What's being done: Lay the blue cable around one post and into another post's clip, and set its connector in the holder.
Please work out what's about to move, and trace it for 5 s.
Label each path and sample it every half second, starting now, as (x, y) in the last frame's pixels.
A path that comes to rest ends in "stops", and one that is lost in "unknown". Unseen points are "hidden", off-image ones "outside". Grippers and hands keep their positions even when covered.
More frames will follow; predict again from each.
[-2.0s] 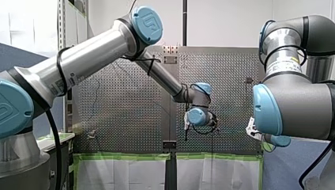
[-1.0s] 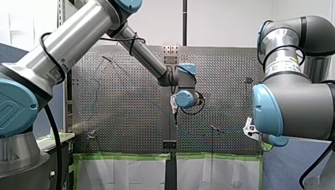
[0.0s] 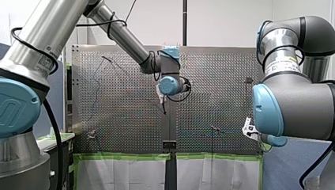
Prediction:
blue cable: (160, 108) (159, 108) (159, 109) (159, 109) (160, 108) (161, 106) (162, 105) (162, 103) (162, 99) stops
robot's left gripper: (186, 85) (175, 76) (167, 71) (164, 86) (157, 106) (149, 122) (141, 130) stops
robot's right gripper: (252, 133) (251, 133) (250, 133) (249, 133) (249, 133) (253, 126) (247, 116) (239, 101) (235, 93) (232, 83) (235, 79)

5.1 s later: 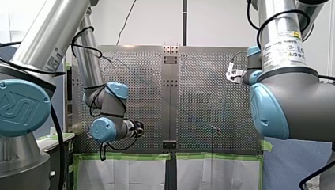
robot's left gripper: (142, 129) (142, 129) (141, 129) (142, 128) (141, 129) (139, 131) (138, 131) stops
robot's right gripper: (236, 78) (240, 75) (245, 77) (251, 78) (256, 78) (255, 83) (251, 81) (253, 80) (252, 80) stops

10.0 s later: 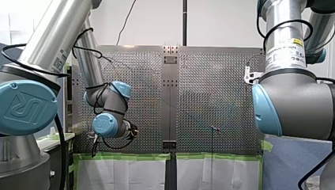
robot's right gripper: (250, 80) (250, 80) (250, 80) (251, 80) (250, 80) (252, 80) (256, 80) (262, 82) (268, 85) (273, 91) (266, 97)

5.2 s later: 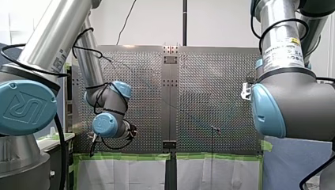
robot's left gripper: (133, 133) (133, 133) (135, 131) (146, 123) (148, 111) (141, 110) (135, 112) (134, 115) (137, 114) (130, 116) (127, 115)
robot's right gripper: (261, 100) (247, 100) (229, 93) (213, 94) (200, 100) (188, 105) (178, 112) (186, 113) (177, 116) (174, 112) (177, 111)

